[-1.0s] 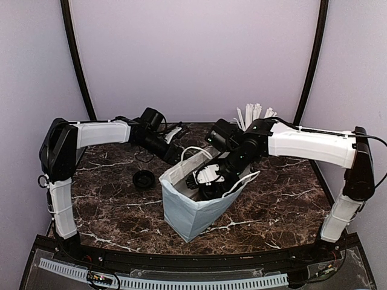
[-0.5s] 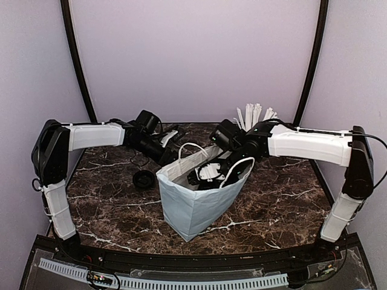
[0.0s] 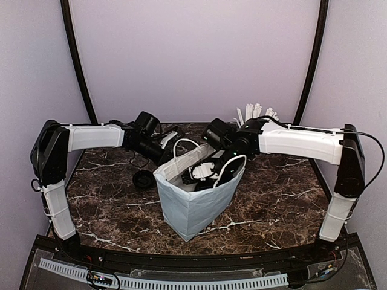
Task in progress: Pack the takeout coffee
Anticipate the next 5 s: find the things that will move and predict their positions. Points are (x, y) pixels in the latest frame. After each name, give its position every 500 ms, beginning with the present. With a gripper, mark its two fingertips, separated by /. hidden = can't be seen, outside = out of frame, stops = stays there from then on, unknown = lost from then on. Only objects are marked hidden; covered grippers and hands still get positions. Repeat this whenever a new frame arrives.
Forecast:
light blue paper bag: (198, 190) (194, 188) (192, 186) (191, 186) (198, 189) (200, 189) (197, 175) (194, 158) (190, 155) stops
robot's left gripper: (179, 165)/(185, 169) (179, 166)/(185, 170) (179, 166)/(185, 170) (179, 166)/(185, 170) (179, 165)/(185, 169) (178, 163)/(183, 167) (159, 125)/(166, 132) (172, 143)/(182, 151) (150, 124)/(165, 134) (124, 136)/(139, 140) (123, 134)/(137, 138)
robot's right gripper: (211, 200)/(206, 182) (207, 198)/(204, 180) (205, 196)/(203, 177) (204, 195)/(203, 177) (209, 202)/(205, 177) (208, 198)/(202, 171) (213, 183)/(206, 153) (212, 178)/(207, 146) (232, 123)/(237, 90) (266, 142)/(272, 135) (260, 134)/(266, 128)

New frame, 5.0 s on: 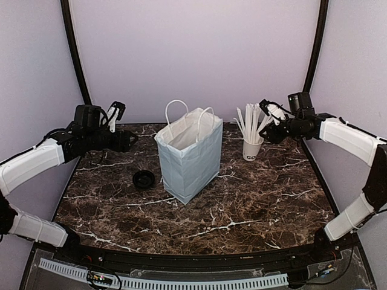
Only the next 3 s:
white wrapped straw: (260, 132) (260, 132) (259, 131) (252, 99) (218, 106) (180, 147) hidden
robot's left gripper: (123, 134)/(137, 138) (127, 136)/(140, 140) (128, 137)/(141, 141) (128, 139)/(142, 143) (128, 140)/(142, 145) (128, 140)/(141, 145) (125, 137)/(140, 142)
robot's right gripper: (260, 134)/(266, 128) (258, 134)/(260, 132) (261, 114)/(262, 114) (270, 72)/(270, 72) (231, 77)/(232, 77) (200, 100)/(203, 90) (271, 98)/(288, 89)

